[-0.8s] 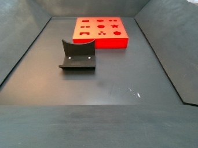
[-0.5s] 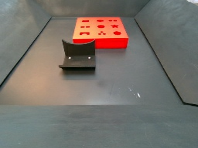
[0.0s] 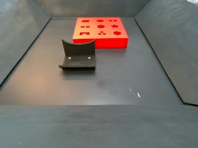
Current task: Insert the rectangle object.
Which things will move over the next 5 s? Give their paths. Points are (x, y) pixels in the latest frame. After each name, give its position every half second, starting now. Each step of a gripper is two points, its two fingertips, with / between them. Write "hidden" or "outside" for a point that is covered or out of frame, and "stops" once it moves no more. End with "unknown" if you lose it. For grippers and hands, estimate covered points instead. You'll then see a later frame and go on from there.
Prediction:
purple rectangular peg: hidden (95, 1) (90, 2) (90, 4) (90, 6) (87, 6) (85, 7) (83, 9) (83, 10) (85, 10) (85, 12)
robot gripper: outside outside outside outside (91, 0)/(90, 0) (87, 1)/(87, 0) (85, 3)/(85, 1) (83, 6)/(83, 4) (83, 7)/(83, 6) (84, 7)/(85, 6) (84, 10)/(85, 8)

